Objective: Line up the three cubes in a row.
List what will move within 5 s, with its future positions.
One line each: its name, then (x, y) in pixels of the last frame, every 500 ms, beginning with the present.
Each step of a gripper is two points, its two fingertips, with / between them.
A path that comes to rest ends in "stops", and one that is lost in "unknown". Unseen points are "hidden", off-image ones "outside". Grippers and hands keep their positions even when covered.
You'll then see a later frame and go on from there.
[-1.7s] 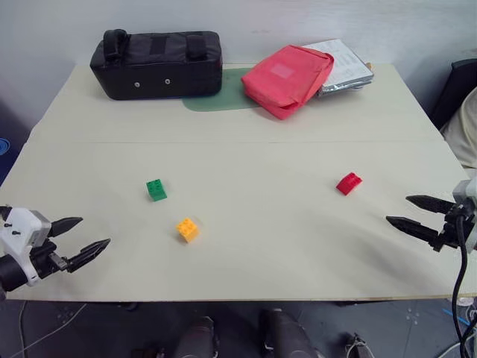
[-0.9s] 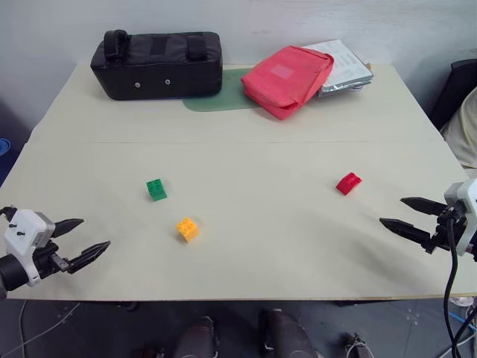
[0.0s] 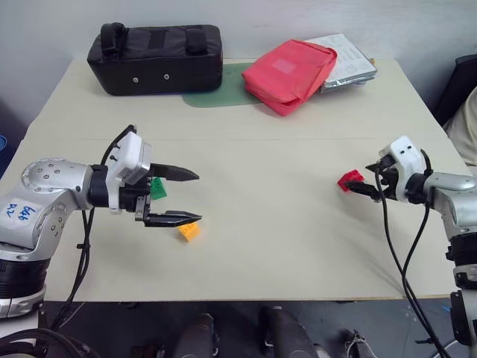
red toy brick: (350, 181) (348, 181) (335, 203) (311, 250) (304, 256) (300, 260) (300, 261) stops
green toy brick: (157, 189) (157, 189) (157, 189) hidden hidden hidden (162, 186) (162, 186) (162, 186) (164, 185) (183, 195)
left gripper: (200, 177)/(202, 217) (204, 176)/(206, 216) (210, 188)/(207, 230) (215, 213)/(205, 258) (217, 212)/(207, 258) (217, 211)/(209, 257) (163, 220)/(172, 256) (136, 215)/(158, 244) (139, 180)/(159, 209) (151, 163)/(162, 190) (179, 177)/(186, 202)
right gripper: (365, 167)/(344, 183) (356, 172)/(338, 185) (336, 195)/(325, 210) (306, 239)/(305, 261) (299, 246)/(299, 268) (294, 247)/(298, 277) (307, 214)/(313, 254) (312, 189)/(317, 231) (305, 185)/(310, 229) (299, 186)/(303, 232) (299, 195)/(303, 241)

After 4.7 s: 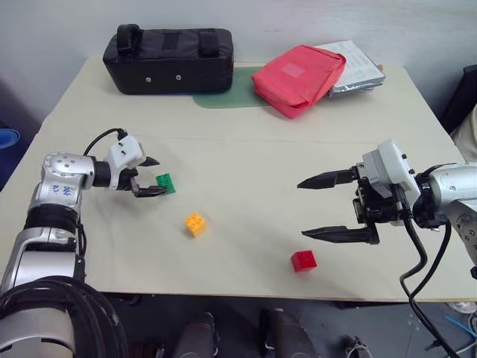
green toy brick: (165, 184) (195, 203) (225, 221) (245, 241) (250, 256) (250, 261) stops
left gripper: (160, 163)/(168, 189) (192, 186)/(198, 210) (224, 209)/(228, 230) (246, 233)/(249, 252) (251, 248)/(253, 266) (252, 248)/(253, 279) (241, 213)/(245, 252) (153, 215)/(171, 244) (169, 215)/(188, 240) (192, 212)/(212, 235) (200, 225)/(208, 242)
right gripper: (297, 186)/(301, 233) (300, 200)/(305, 246) (303, 213)/(309, 260) (308, 229)/(316, 275) (320, 234)/(327, 278) (323, 233)/(328, 277) (318, 220)/(323, 264) (310, 209)/(315, 253) (305, 210)/(312, 254) (301, 207)/(307, 251) (300, 206)/(306, 250)

